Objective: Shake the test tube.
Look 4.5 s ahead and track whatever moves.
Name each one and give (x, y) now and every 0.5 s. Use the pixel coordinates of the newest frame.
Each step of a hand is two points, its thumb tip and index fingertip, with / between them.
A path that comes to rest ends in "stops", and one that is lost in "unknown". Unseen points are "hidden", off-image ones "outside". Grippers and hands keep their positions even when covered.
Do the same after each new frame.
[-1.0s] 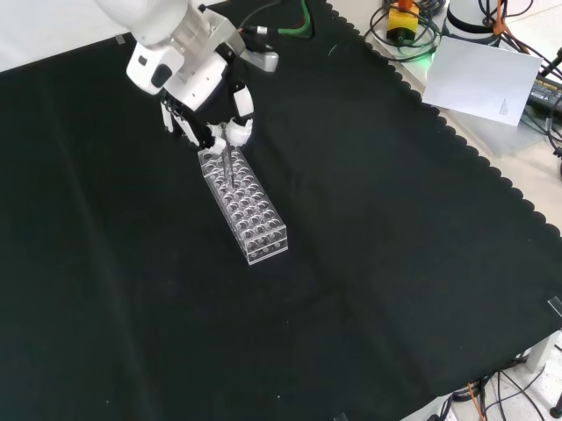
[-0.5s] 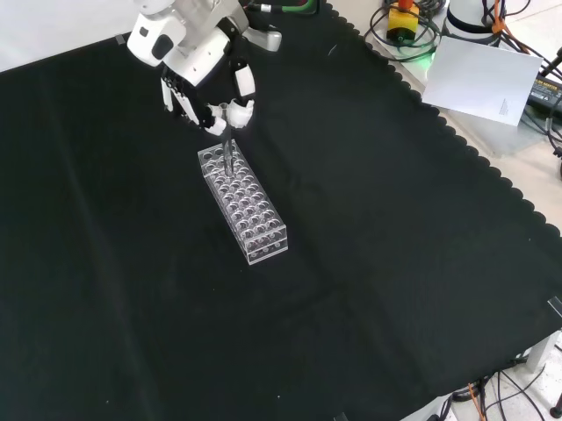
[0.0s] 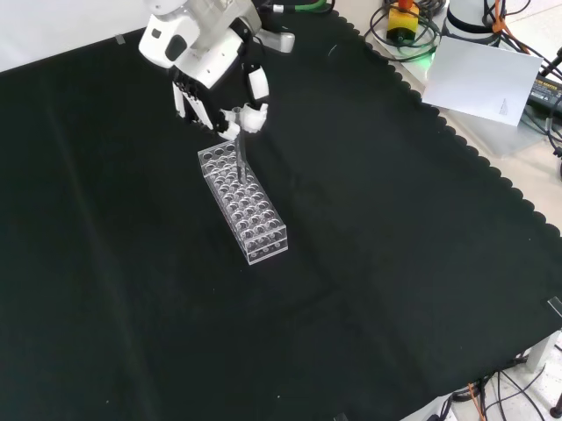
clear test tube: (240, 146) (251, 153) (227, 123) (204, 82) (209, 94) (227, 131) (223, 128) (220, 125) (202, 90) (210, 108)
white and black robot hand: (244, 120)/(232, 132) (256, 127)/(244, 139) (234, 99)/(220, 110) (210, 60)/(197, 67) (214, 72)/(201, 81) (233, 107)/(220, 118) (230, 105)/(217, 116) (227, 103)/(214, 114) (207, 70)/(194, 78) (215, 87)/(203, 96)

